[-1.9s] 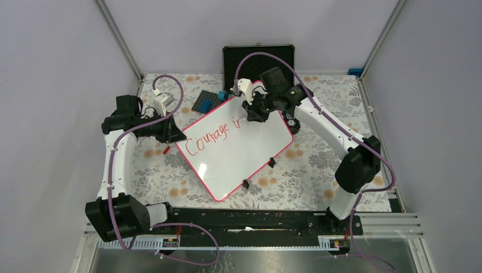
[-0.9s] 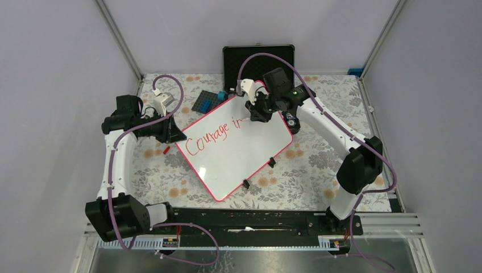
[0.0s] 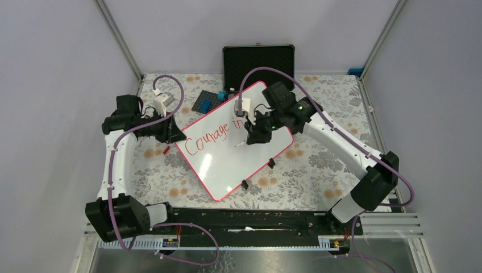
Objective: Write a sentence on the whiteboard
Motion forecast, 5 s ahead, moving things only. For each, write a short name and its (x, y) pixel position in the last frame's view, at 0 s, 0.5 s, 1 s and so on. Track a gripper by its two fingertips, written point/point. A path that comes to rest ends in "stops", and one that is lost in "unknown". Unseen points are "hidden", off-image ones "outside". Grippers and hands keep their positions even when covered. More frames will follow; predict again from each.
white marker with red tip: (246, 143) (234, 160) (230, 165) (226, 167) (224, 165) (223, 164) (223, 162) stops
robot's right gripper: (247, 142)/(247, 141) (236, 157)/(236, 156) (229, 163)/(229, 161) (227, 167)/(227, 166) (225, 165)/(225, 164) (225, 165)/(225, 163) (225, 163)/(226, 162) (228, 161)/(229, 159) stops

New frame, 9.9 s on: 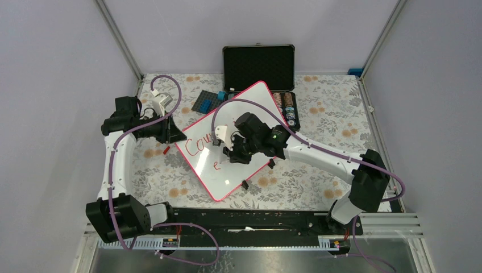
robot's right gripper: (231, 160)/(231, 159) (230, 157)/(230, 156) (234, 162)/(234, 160) (234, 158)/(234, 157) (235, 157)/(235, 156) (235, 158)/(236, 157) (236, 158)/(236, 156) (237, 156)/(237, 155) stops

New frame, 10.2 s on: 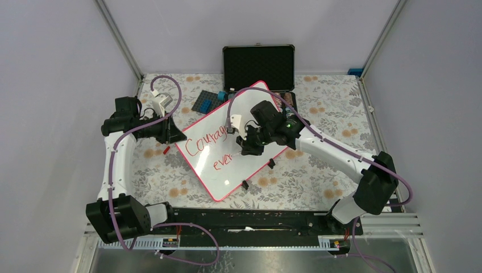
white marker with red tip: (242, 152) (240, 150) (240, 149) (240, 148) (242, 148) (243, 147) (244, 151) (245, 157) (245, 154) (252, 148) (255, 145)
robot's right gripper: (242, 152)/(243, 151) (242, 152)/(242, 151) (241, 148)/(241, 147) (242, 150)/(242, 149) (243, 148)/(244, 147) (244, 146)/(244, 145) (246, 151)/(246, 150) (246, 162)/(246, 160) (241, 156)/(241, 154) (255, 146)/(255, 145) (256, 146)/(256, 145)

